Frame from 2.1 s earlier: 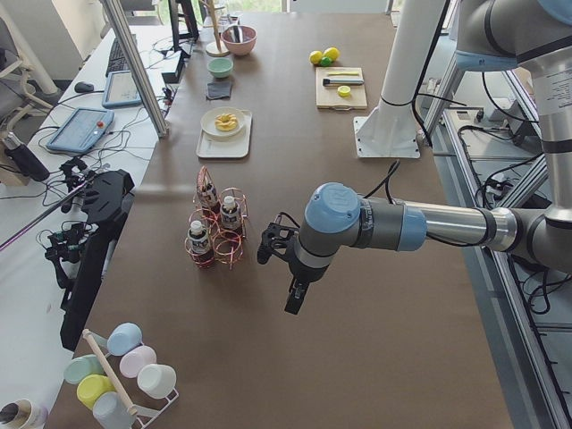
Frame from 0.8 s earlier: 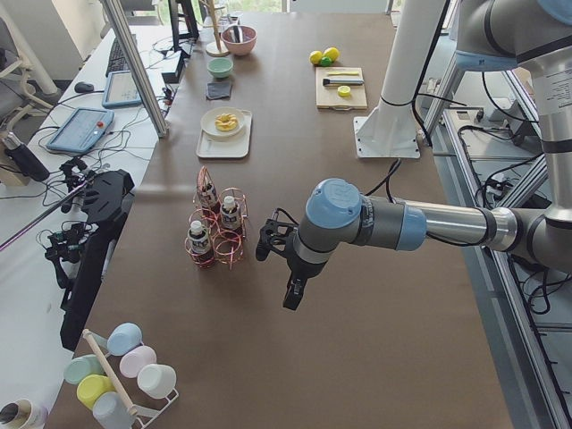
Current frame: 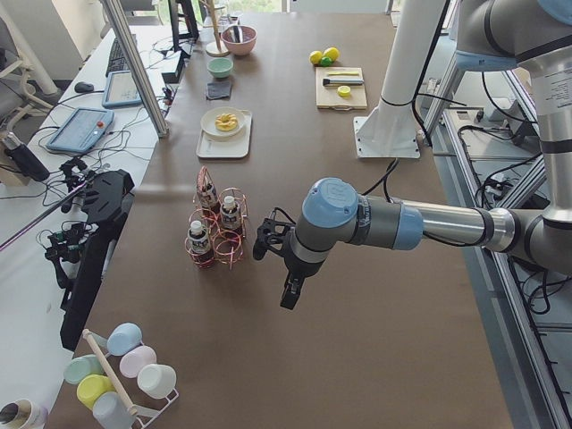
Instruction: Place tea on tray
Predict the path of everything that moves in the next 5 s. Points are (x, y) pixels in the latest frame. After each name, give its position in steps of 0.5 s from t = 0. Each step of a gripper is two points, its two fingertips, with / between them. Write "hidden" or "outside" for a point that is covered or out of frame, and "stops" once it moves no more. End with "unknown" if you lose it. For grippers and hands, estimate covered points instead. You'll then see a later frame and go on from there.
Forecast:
robot's left gripper: (285, 303)/(294, 270) (284, 304)/(294, 271) (285, 302)/(294, 270) (282, 300)/(292, 268) (279, 297)/(289, 264) (274, 288)/(285, 256) (258, 260)/(267, 230) (242, 231)/(251, 203) (230, 219)/(239, 194) (223, 208)/(230, 185) (215, 202)/(223, 182)

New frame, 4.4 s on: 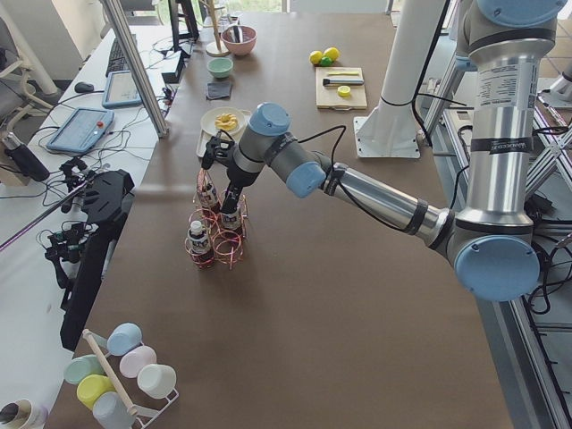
tea bottle with white cap: (231, 216) (231, 216) (231, 216) (231, 216) (231, 216) (233, 215) (234, 208) (236, 195) (240, 178) (245, 160) (257, 137)
tea bottle with white cap: (200, 244) (200, 244) (200, 244) (200, 244) (200, 244) (202, 242) (210, 242) (214, 242) stops
robot's left gripper: (224, 212)/(232, 188) (216, 203)/(224, 182) (216, 205)/(225, 185) (219, 209)/(227, 190) (223, 210)/(229, 193) (228, 206)/(231, 198) (229, 200)/(232, 192) (222, 186)/(225, 178) (224, 165)/(227, 156) (234, 143)/(236, 135) (244, 115)/(245, 108)

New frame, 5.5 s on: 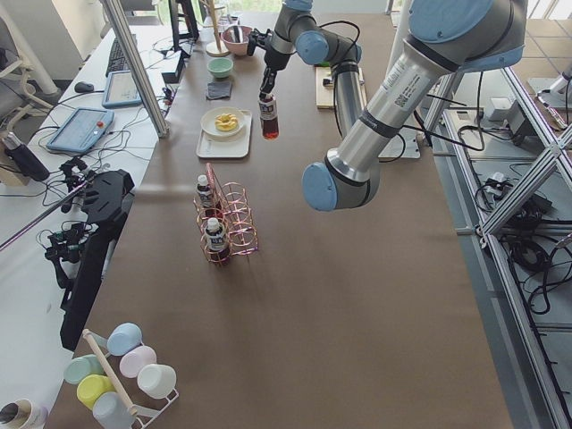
tea bottle with white cap: (268, 115) (281, 112) (287, 114) (290, 116) (292, 117) stops
robot's left gripper: (262, 99)/(262, 93) (275, 97)/(275, 92) (282, 100)/(283, 95) (284, 103)/(284, 98) (286, 104)/(286, 100) (286, 106)/(286, 100) (284, 105)/(285, 92) (266, 103)/(269, 90) (239, 135)/(248, 119) (227, 158)/(240, 141) (227, 166)/(241, 149)
robot's right gripper: (298, 3)/outside (298, 4)/outside (298, 4)/outside (298, 4)/outside (298, 4)/outside (298, 4)/outside (294, 3)/outside (274, 9)/(271, 3) (277, 41)/(276, 35) (289, 72)/(289, 64) (292, 90)/(294, 81)

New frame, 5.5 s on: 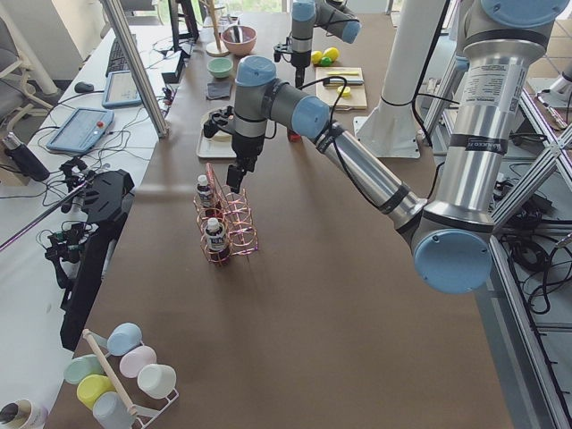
tea bottle with white cap: (294, 119) (294, 119) (293, 118) (292, 116) (268, 109) (247, 108) (236, 117) (225, 125) (220, 129) stops
robot's left gripper: (235, 192)/(249, 172) (244, 198)/(257, 177) (245, 198)/(258, 176) (245, 198)/(258, 177) (246, 198)/(259, 177) (258, 205)/(270, 183) (259, 207)/(272, 185) stops
robot's right gripper: (298, 100)/(299, 90) (297, 103)/(298, 94) (295, 106)/(296, 97) (294, 103)/(294, 99) (274, 89)/(274, 85) (234, 97)/(236, 93) (217, 107)/(219, 103) (217, 111)/(219, 107) (219, 114)/(221, 109) (217, 111)/(221, 101) (217, 74)/(221, 65)

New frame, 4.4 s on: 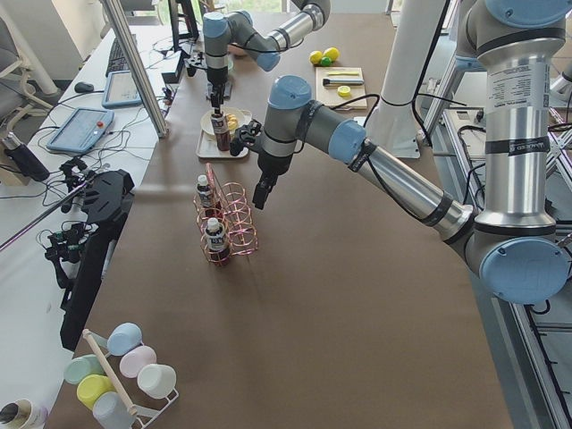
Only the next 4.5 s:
robot's left gripper: (259, 207)/(271, 185) (260, 208)/(270, 184) (249, 241)/(261, 215) (247, 293)/(260, 262) (256, 321)/(269, 287) (257, 318)/(268, 284) (256, 308)/(266, 276) (257, 313)/(267, 281) (261, 320)/(270, 287) (262, 321)/(271, 289)
robot's right gripper: (218, 114)/(221, 105) (216, 83)/(220, 73) (236, 37)/(236, 29) (270, 1)/outside outside stops

